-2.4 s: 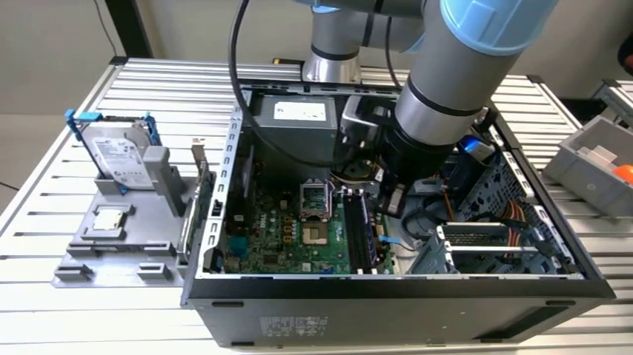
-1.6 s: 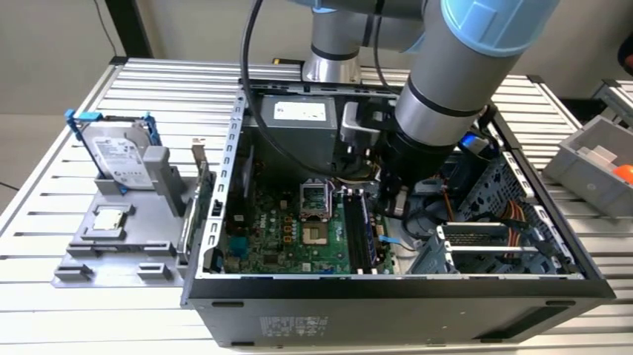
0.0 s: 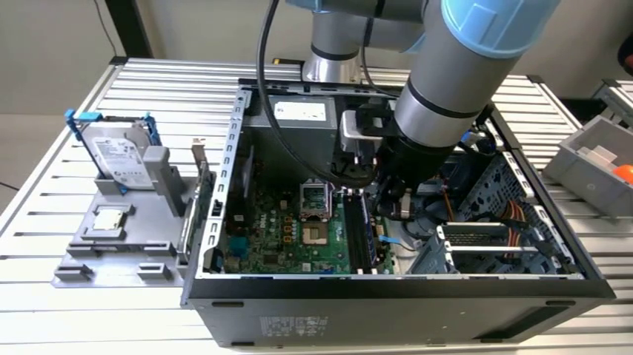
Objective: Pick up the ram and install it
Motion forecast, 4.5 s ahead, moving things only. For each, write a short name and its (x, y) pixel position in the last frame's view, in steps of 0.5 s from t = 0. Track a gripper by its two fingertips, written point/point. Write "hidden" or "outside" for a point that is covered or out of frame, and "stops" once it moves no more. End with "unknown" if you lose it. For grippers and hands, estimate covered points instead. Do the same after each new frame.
gripper: (377, 212)/(377, 212) (375, 215)/(375, 215) (374, 219)/(374, 219) (370, 222)/(370, 222) (369, 225)/(369, 225) (368, 227)/(368, 227) (370, 220)/(370, 220) (373, 212)/(373, 212) (375, 207)/(375, 207) (377, 202)/(377, 202)

